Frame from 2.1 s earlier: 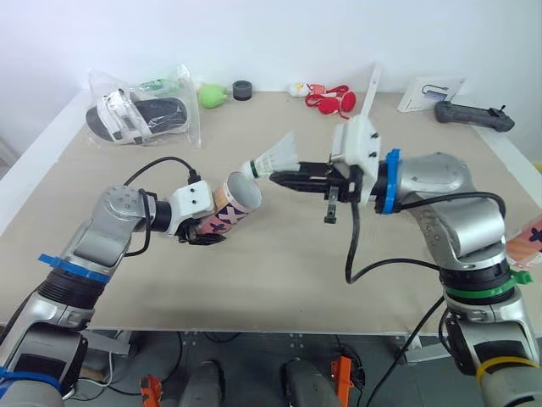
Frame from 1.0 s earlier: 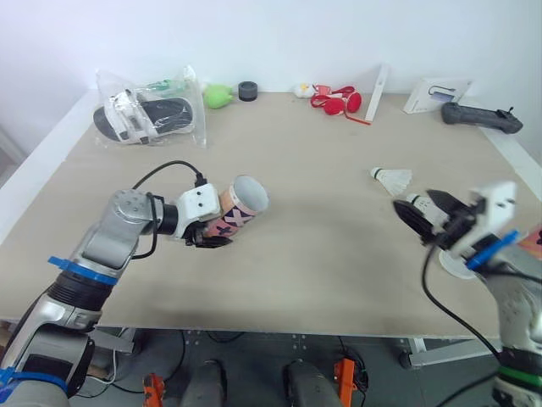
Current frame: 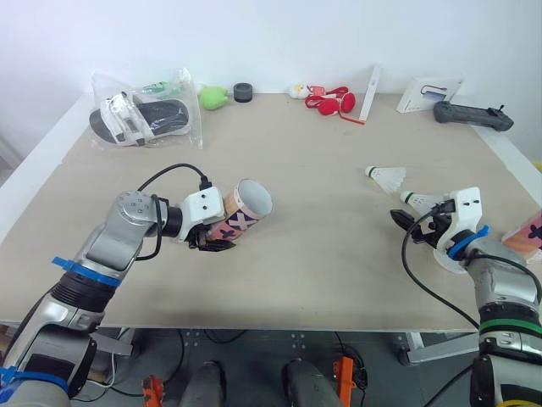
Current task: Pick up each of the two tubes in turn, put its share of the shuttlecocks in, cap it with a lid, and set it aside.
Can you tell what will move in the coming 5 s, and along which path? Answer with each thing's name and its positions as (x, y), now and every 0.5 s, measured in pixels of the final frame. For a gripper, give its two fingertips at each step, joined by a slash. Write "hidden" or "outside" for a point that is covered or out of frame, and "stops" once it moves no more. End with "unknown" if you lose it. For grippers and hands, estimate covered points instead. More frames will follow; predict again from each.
pink patterned shuttlecock tube: (237, 215) (237, 215) (237, 215) (242, 215) (246, 215) (248, 216) (247, 216) (246, 216) (245, 216) (246, 215) (252, 215)
white shuttlecock: (425, 204) (423, 205) (399, 218) (346, 177) (283, 191) (259, 202) (258, 202) (257, 202) (256, 201) (255, 201) hidden
white shuttlecock: (387, 177) (387, 177) (387, 177) (387, 177) (387, 177) hidden hidden hidden (351, 170) (288, 173) (268, 196)
left gripper: (235, 244)/(227, 217) (236, 245)/(227, 217) (236, 244)/(227, 217) (240, 244)/(231, 217) (243, 245)/(235, 218) (246, 246)/(237, 219) (245, 246)/(236, 219) (244, 246)/(235, 219) (244, 246)/(234, 219) (244, 246)/(235, 218) (252, 245)/(242, 218)
right gripper: (390, 211)/(423, 202) (395, 211)/(411, 207) (382, 225)/(388, 222) (332, 191)/(336, 187) (275, 207)/(279, 202) (315, 182)/(337, 149) (332, 187)/(351, 162) (349, 191)/(364, 175) (334, 187)/(343, 179) (286, 191)/(289, 180) (291, 208)/(291, 184)

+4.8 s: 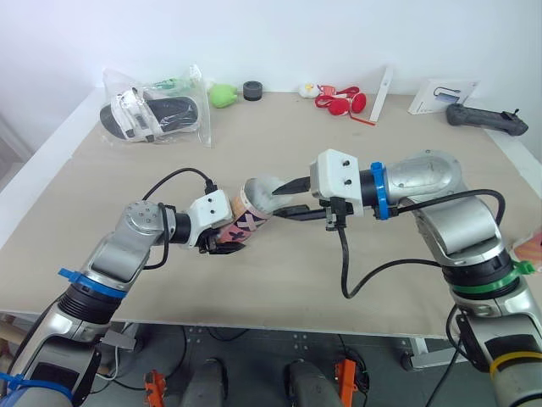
pink patterned shuttlecock tube: (248, 215) (259, 214) (270, 213) (288, 211) (289, 211) (297, 212) (306, 213) (310, 215) stops
white shuttlecock: (265, 196) (271, 196) (279, 197) (300, 194) hidden hidden (315, 194) (316, 195) stops
round white plastic lid: hidden hidden (462, 261) (462, 261) hidden hidden (463, 259) (463, 259) (463, 259) (449, 262) (407, 219)
left gripper: (246, 245)/(237, 218) (260, 244)/(249, 217) (273, 242)/(261, 217) (290, 242)/(278, 215) (292, 241)/(280, 216) (305, 243)/(290, 218) (318, 244)/(300, 220) (324, 246)/(305, 221) stops
right gripper: (272, 213)/(272, 192) (319, 202)/(320, 171) (346, 180)/(344, 152) (297, 200)/(294, 197) (299, 211)/(296, 207) (358, 223)/(356, 213) (418, 235)/(416, 220) (457, 250)/(450, 234) (451, 259)/(443, 241) (440, 250)/(436, 247) (400, 205)/(398, 202)

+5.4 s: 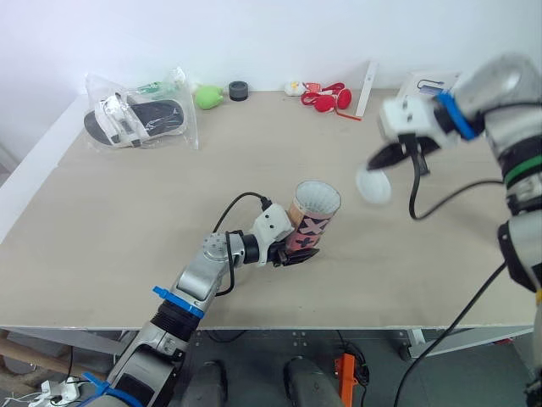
round white plastic lid: (373, 184) (342, 171) (332, 183) (328, 190) (329, 196) (329, 198) (326, 196) (326, 196) (324, 197) (321, 198) (309, 191)
right gripper: (369, 170)/(367, 166) (332, 154)/(329, 150) (319, 166)/(316, 162) (318, 174)/(314, 170) (318, 181)/(316, 177) (318, 184)/(315, 179) (329, 199)/(304, 163) (320, 198)/(308, 182) (313, 199)/(309, 195) (310, 201)/(307, 198) (344, 184)/(335, 163)

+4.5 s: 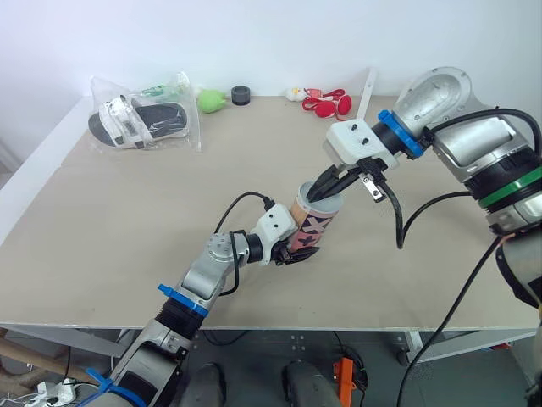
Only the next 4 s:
pink patterned shuttlecock tube: (312, 218) (303, 215) (291, 216) (278, 212) (264, 207) (362, 203) (459, 199) (480, 199) (482, 200)
round white plastic lid: (321, 198) (309, 191) (296, 193) (280, 188) (265, 183) (374, 178) (482, 173) (507, 172) (510, 173)
left gripper: (320, 248)/(302, 223) (317, 243)/(296, 220) (310, 244)/(284, 221) (271, 247)/(250, 221) (233, 250)/(216, 221) (271, 233)/(252, 203) (308, 215)/(288, 185) (289, 219)/(268, 190) (256, 227)/(233, 201)
right gripper: (310, 201)/(307, 198) (344, 184)/(335, 163) (313, 236)/(331, 209) (281, 235)/(303, 211) (249, 235)/(275, 214) (333, 233)/(361, 214) (416, 232)/(446, 215) (401, 232)/(432, 216) (361, 233)/(392, 217)

